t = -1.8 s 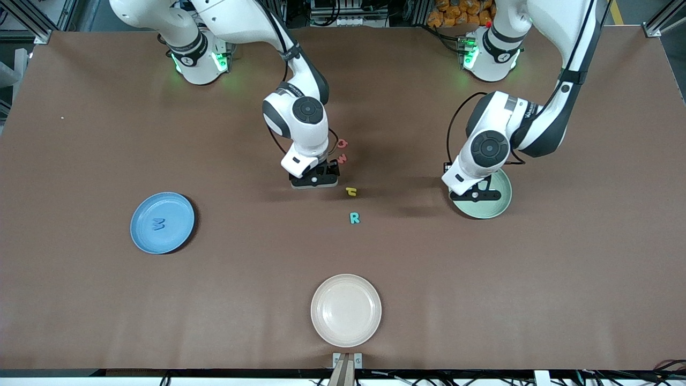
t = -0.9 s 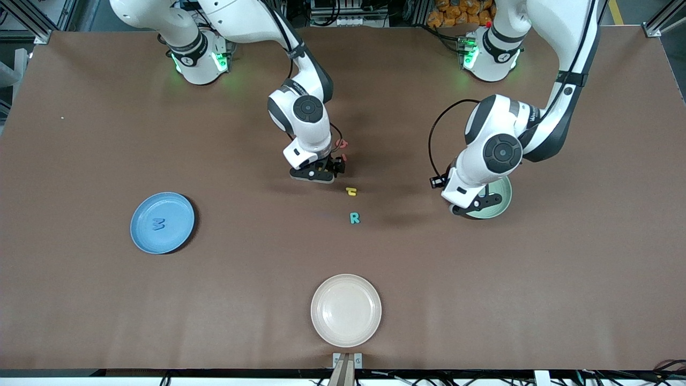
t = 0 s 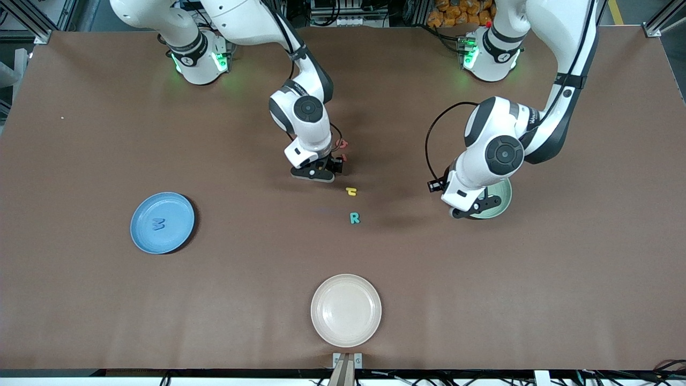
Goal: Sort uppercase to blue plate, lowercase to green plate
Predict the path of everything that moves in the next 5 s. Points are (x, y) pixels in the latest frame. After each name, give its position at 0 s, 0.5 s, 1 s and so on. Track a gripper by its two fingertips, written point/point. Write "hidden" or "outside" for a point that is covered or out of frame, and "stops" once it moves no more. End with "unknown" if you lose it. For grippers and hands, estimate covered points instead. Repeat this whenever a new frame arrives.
yellow uppercase H: hidden hidden hidden (273, 205) (233, 219) (167, 230) hidden hidden hidden hidden hidden
robot's left gripper: (434, 189)/(450, 184) (434, 190)/(449, 185) (433, 193)/(448, 188) (412, 199)/(427, 193) (386, 198)/(400, 192) (366, 190)/(379, 183) (350, 199)/(363, 191) (343, 199)/(356, 192) stops
robot's right gripper: (313, 172)/(333, 174) (322, 173)/(332, 174) (320, 176)/(330, 177) (297, 189)/(308, 190) (228, 221)/(240, 221) (159, 232)/(171, 231) (138, 228)/(164, 226) (137, 230)/(167, 227) (146, 231)/(176, 229) (152, 226)/(182, 225) (150, 223)/(180, 221)

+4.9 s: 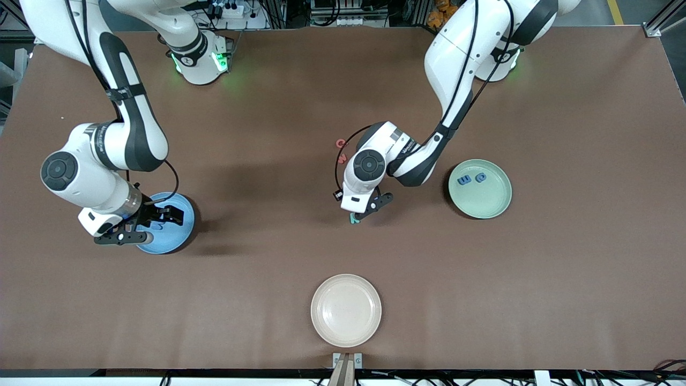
robot's left gripper: (346, 195)/(357, 188) (345, 194)/(356, 187) (345, 193)/(356, 186) (346, 192)/(354, 188) (350, 189)/(357, 185) (361, 180)/(369, 176) (386, 177)/(395, 174) (421, 175)/(430, 173) (465, 174)/(475, 174) (484, 184)/(494, 184) (487, 186)/(497, 187)
robot's right gripper: (150, 224)/(180, 222) (159, 220)/(189, 220) (166, 218)/(196, 218) (163, 218)/(193, 219) (166, 216)/(196, 217) (178, 214)/(208, 214) (201, 203)/(231, 204) (236, 184)/(266, 187) (279, 165)/(308, 168) (314, 150)/(341, 151) (327, 137)/(352, 139)

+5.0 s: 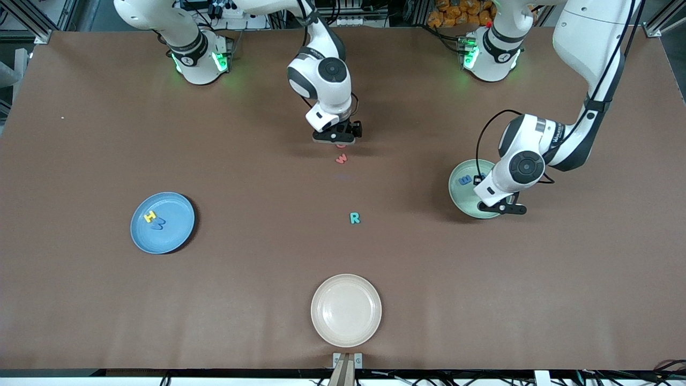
red uppercase Q: (342, 144) hidden hidden hidden hidden hidden hidden (211, 227) (159, 234) (168, 239) (168, 239)
robot's left gripper: (487, 186)/(496, 186) (488, 186)/(498, 187) (484, 186)/(504, 188) (483, 184)/(506, 186) (467, 174)/(492, 174) (444, 178)/(468, 174) (414, 186)/(436, 177) (389, 188)/(409, 176) (365, 183)/(384, 169) (347, 175)/(363, 159) (339, 178)/(352, 161)
robot's right gripper: (326, 138)/(351, 140) (329, 139)/(354, 141) (329, 142)/(354, 144) (338, 143)/(349, 144) (338, 146)/(349, 147) (321, 165)/(334, 166) (272, 196)/(285, 198) (205, 225)/(219, 226) (152, 232)/(166, 231) (141, 230)/(172, 227) (141, 231)/(172, 228)

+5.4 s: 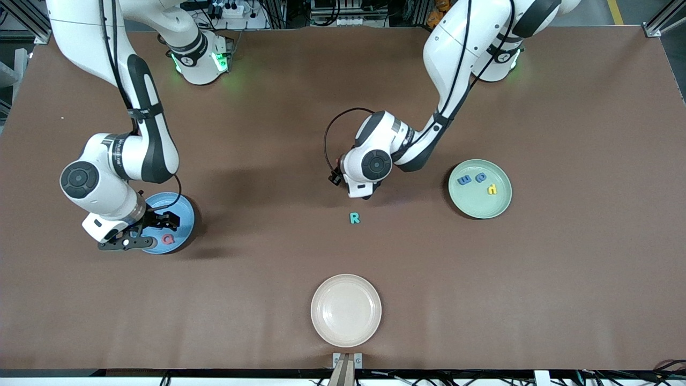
red lowercase w: (342, 159) hidden hidden hidden hidden hidden hidden hidden hidden hidden (392, 160)
robot's left gripper: (334, 174)/(346, 157) (331, 168)/(345, 153) (334, 162)/(349, 148) (335, 161)/(348, 149) (335, 162)/(348, 151) (334, 164)/(346, 154) (334, 164)/(344, 155) (334, 163)/(342, 156) (335, 161)/(343, 154) (346, 157)/(354, 151) (371, 165)/(381, 159)
robot's right gripper: (142, 230)/(173, 228) (141, 231)/(173, 229) (141, 231)/(173, 229) (141, 232)/(172, 229) (141, 231)/(172, 229) (140, 231)/(172, 229) (141, 230)/(172, 227) (140, 229)/(172, 226) (140, 229)/(172, 226) (140, 230)/(172, 227) (157, 230)/(189, 230)

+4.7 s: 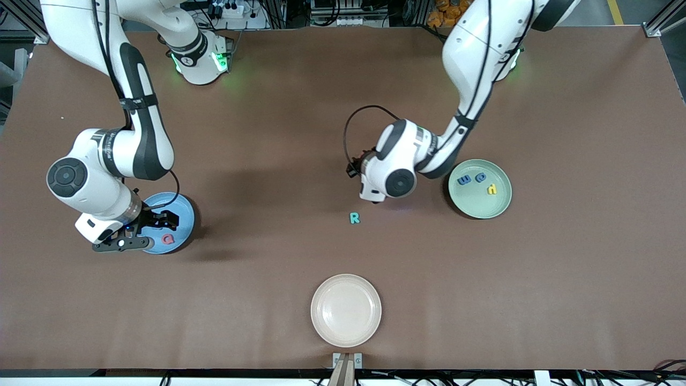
red lowercase w: hidden (393, 160) (428, 163) (462, 169) hidden hidden hidden hidden hidden (478, 195) (478, 195)
robot's left gripper: (354, 160)/(363, 154) (381, 164)/(390, 158) (414, 164)/(425, 160) (453, 169)/(464, 167) (474, 180)/(485, 178) (477, 193)/(489, 192) (471, 194)/(490, 191) (470, 196)/(491, 193) (478, 200)/(509, 196) (504, 200)/(537, 195) (536, 195)/(574, 191)
robot's right gripper: (141, 230)/(173, 228) (172, 229)/(203, 230) (244, 226)/(273, 231) (278, 232)/(306, 238) (313, 232)/(341, 236) (324, 228)/(352, 230) (328, 223)/(356, 226) (329, 221)/(356, 224) (333, 215)/(360, 217) stops

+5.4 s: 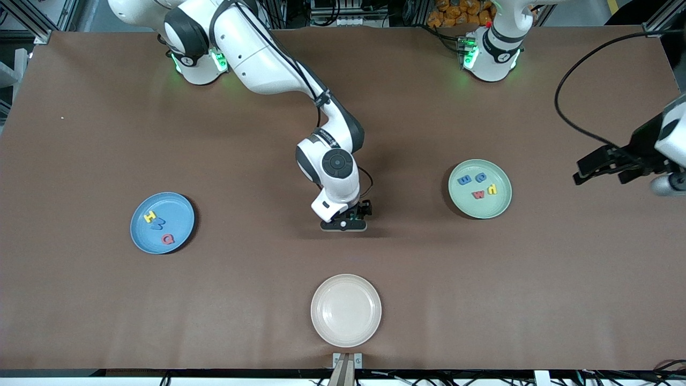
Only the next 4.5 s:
robot's left gripper: (575, 183)/(617, 181) (582, 179)/(624, 179) (583, 180)/(625, 180) (579, 182)/(622, 182) (570, 194)/(614, 195) (565, 189)/(609, 190) (556, 183)/(600, 185) stops
robot's right gripper: (333, 217)/(361, 216) (334, 218)/(359, 218) (343, 221)/(351, 221) (331, 230)/(340, 230) (268, 240)/(277, 240) (190, 233)/(200, 234) (142, 235)/(152, 235) (148, 234)/(177, 235) (120, 227)/(153, 229) (86, 201)/(124, 200)

